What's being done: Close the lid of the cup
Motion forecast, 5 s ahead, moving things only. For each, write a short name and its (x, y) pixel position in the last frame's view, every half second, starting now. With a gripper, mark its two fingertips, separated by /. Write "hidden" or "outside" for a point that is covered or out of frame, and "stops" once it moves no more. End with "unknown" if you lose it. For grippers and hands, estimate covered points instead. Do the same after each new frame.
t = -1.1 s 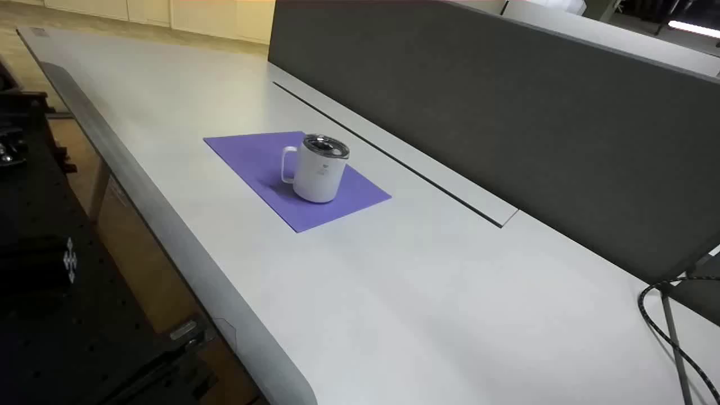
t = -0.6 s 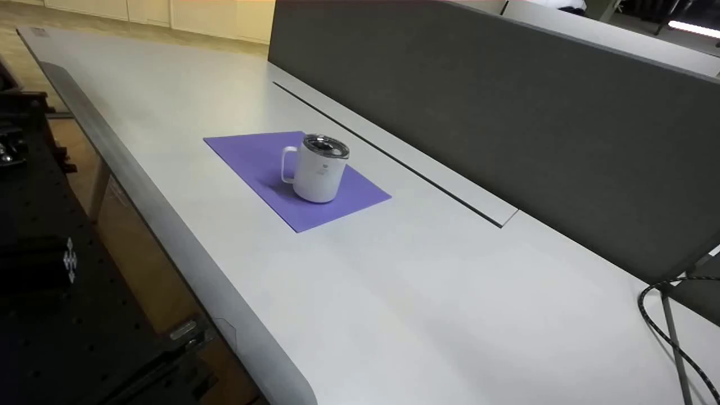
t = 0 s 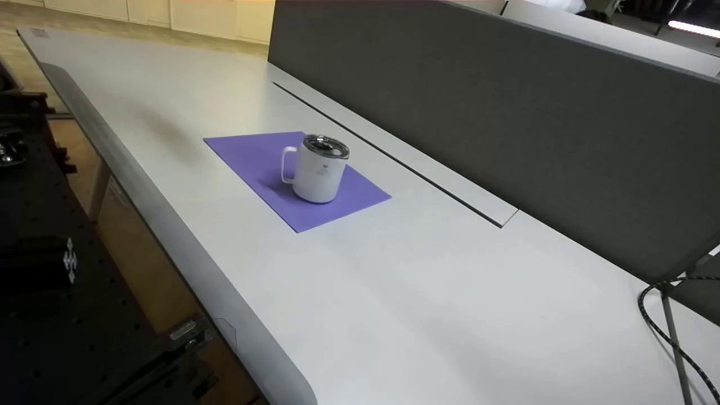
black two-finger robot gripper: outside (335, 6)/(393, 19) (334, 12)/(391, 25) (352, 75)/(382, 83) (352, 107)/(368, 112) (345, 129)/(353, 131) (338, 141)/(342, 142) (332, 146)/(336, 147) (329, 147)/(333, 148) (322, 146)/(327, 147) (327, 139)/(331, 140)

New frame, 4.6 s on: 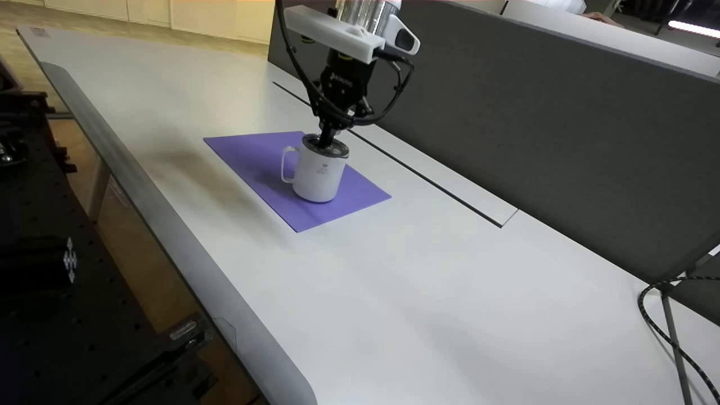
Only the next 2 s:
black two-finger robot gripper: (321, 145)/(325, 146) (328, 137)/(333, 138) (337, 126)/(342, 127) (339, 97)/(362, 108) (329, 79)/(375, 97)

